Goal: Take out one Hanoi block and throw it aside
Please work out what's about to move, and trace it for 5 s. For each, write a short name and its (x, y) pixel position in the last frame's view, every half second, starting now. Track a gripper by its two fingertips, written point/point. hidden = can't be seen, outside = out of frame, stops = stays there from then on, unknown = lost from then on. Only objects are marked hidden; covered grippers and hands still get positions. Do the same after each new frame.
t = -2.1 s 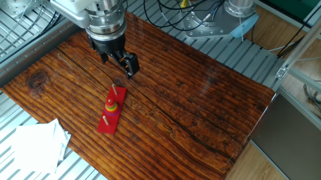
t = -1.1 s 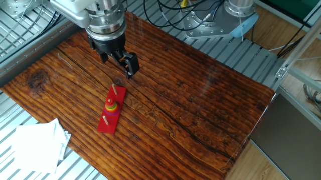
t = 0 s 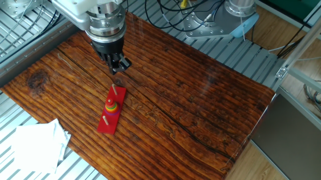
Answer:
gripper: (114, 70)/(114, 70) (114, 72)/(113, 72) (115, 77)/(115, 76) (118, 78)/(117, 78) (119, 70)/(118, 70) (119, 82)/(113, 79) (114, 105)/(96, 95) (115, 105)/(92, 95) (115, 104)/(94, 95) (116, 105)/(100, 97) (118, 105)/(103, 97)

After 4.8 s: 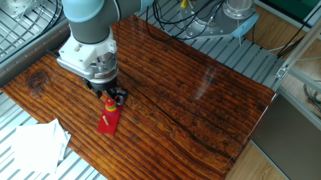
gripper: (117, 105)/(101, 97) (117, 105)/(104, 98) (116, 106)/(104, 99) (114, 106)/(103, 100) (113, 105)/(103, 100) (113, 105)/(104, 99) (113, 104)/(104, 99) (113, 104)/(105, 99) stops

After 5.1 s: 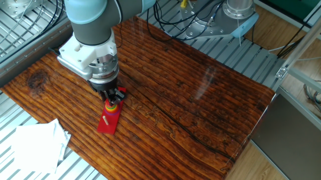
small red ring: (108, 102) (107, 100) (108, 102) (108, 103) (96, 104) (89, 103) (88, 101) (89, 99) (91, 98) stops
gripper: (111, 102)/(108, 100) (110, 101)/(107, 99) (110, 101)/(108, 99) (111, 102)/(109, 101) (101, 104)/(99, 103) (89, 105)/(87, 104) (89, 102)/(87, 101) (91, 100)/(89, 99) (94, 100)/(91, 99) (96, 99)/(91, 97) (98, 99)/(90, 97)

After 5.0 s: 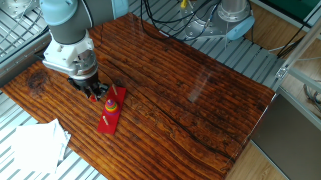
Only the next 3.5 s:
gripper: (99, 99)/(90, 96) (101, 99)/(90, 96) (101, 96)/(92, 93) (96, 93)/(93, 92) (101, 93)/(100, 93) (115, 94)/(115, 94) (127, 92)/(127, 92) (129, 96)/(129, 96)

